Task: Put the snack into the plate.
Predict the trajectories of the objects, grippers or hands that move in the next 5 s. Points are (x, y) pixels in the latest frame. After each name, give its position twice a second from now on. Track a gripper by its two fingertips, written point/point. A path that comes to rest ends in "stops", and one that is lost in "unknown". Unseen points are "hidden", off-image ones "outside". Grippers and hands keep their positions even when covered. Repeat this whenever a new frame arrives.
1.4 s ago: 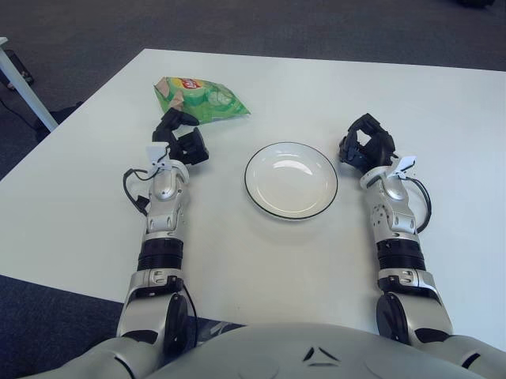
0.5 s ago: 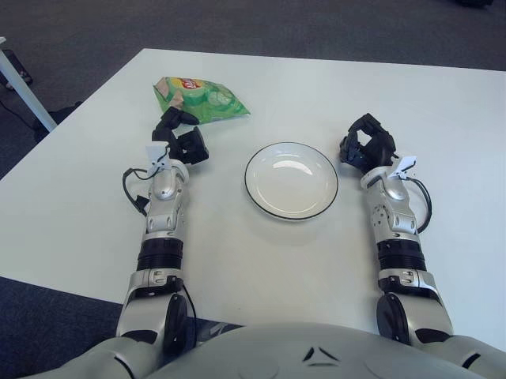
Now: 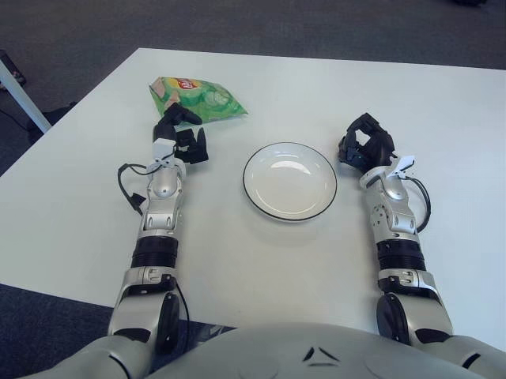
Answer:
left gripper: (202, 129)/(201, 122) (200, 119)/(197, 109) (199, 110)/(194, 96) (199, 106)/(193, 88) (200, 105)/(196, 84) (201, 103)/(198, 81) (194, 108)/(196, 73) (190, 114)/(194, 70) (195, 120)/(198, 75) (201, 130)/(201, 79) (207, 132)/(201, 84)

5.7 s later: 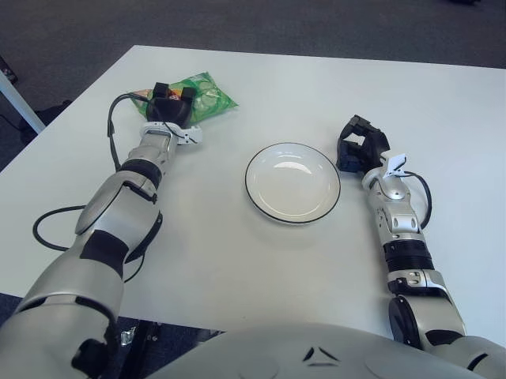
green Lay's chip bag: (185, 101) (182, 104) (182, 105) (180, 106) (177, 108) (172, 111) stops
left gripper: (198, 129)/(191, 92) (195, 126)/(191, 88) (194, 123)/(192, 91) (192, 112)/(195, 91) (191, 93)/(198, 78) (195, 68)/(201, 44) (197, 73)/(204, 51) (199, 76)/(206, 55) (192, 98)/(195, 70) (189, 111)/(192, 70) (180, 121)/(185, 72)

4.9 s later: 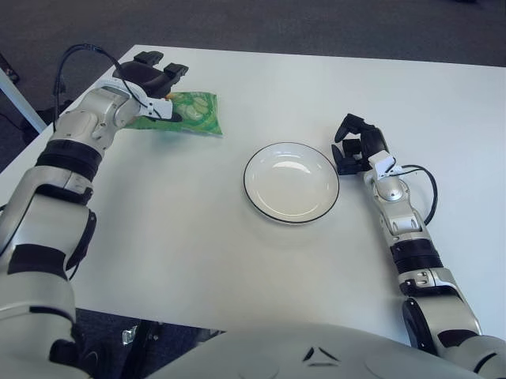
green Lay's chip bag: (172, 111) (174, 112) (176, 113) (177, 113) (178, 111) (179, 110) (188, 98) (207, 76) (227, 65) (245, 71) (266, 85)
left gripper: (181, 118)/(187, 70) (179, 132)/(181, 83) (183, 143)/(181, 94) (188, 139)/(178, 94) (189, 134)/(175, 93) (187, 131)/(176, 91) (192, 118)/(189, 78) (205, 95)/(211, 53) (221, 84)/(231, 38) (234, 92)/(250, 43) (250, 106)/(271, 56)

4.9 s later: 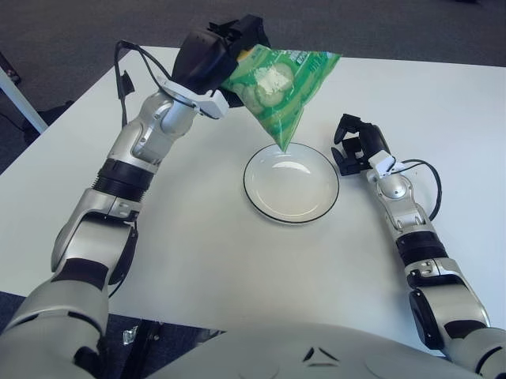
green Lay's chip bag: (262, 80) (281, 107) (296, 130) (304, 140) (306, 146) (305, 150) (303, 154) (302, 158) (301, 162) (296, 170) (291, 178)
white plate with dark rim: (292, 182) (292, 182) (292, 182) (292, 182) (292, 182) (290, 182) (288, 182) (286, 182) (284, 183) (284, 184) (283, 190)
left gripper: (247, 101)/(266, 50) (259, 124)/(290, 80) (270, 143)/(307, 105) (278, 153)/(316, 116) (282, 158)/(318, 123) (284, 164)/(315, 129) (284, 169)/(313, 134) (281, 172)/(314, 138) (279, 175)/(315, 142) (266, 187)/(314, 155) (254, 197)/(316, 163)

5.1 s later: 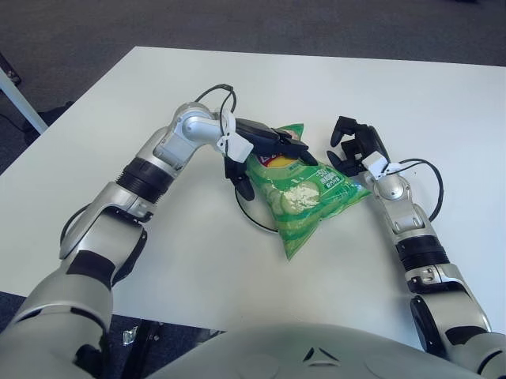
left gripper: (251, 199)/(317, 164) (247, 197)/(316, 153) (244, 186)/(312, 135) (239, 173)/(306, 114) (225, 163)/(288, 94) (205, 156)/(266, 75) (199, 139)/(220, 58) (171, 115)/(185, 40) (146, 83)/(167, 36) (131, 74)/(164, 49) (154, 89)/(172, 71)

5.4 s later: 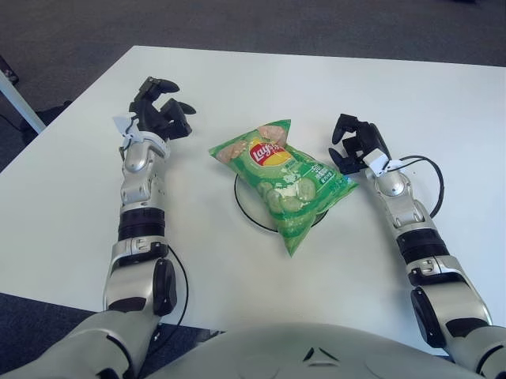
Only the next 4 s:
green Lay's chip bag: (283, 177) (283, 177) (283, 177) (281, 178) (278, 178) (275, 178) stops
left gripper: (173, 100)/(178, 89) (179, 118)/(186, 111) (194, 136)/(197, 125) (189, 139)/(194, 130) (187, 140)/(191, 130) (185, 141)/(189, 131) stops
right gripper: (330, 148)/(334, 143) (330, 149)/(334, 144) (330, 151)/(334, 145) (336, 148)/(341, 143) (348, 141)/(352, 138) (360, 134)/(363, 133) (365, 131)/(367, 131) (362, 131)/(364, 131) (360, 132)/(363, 132)

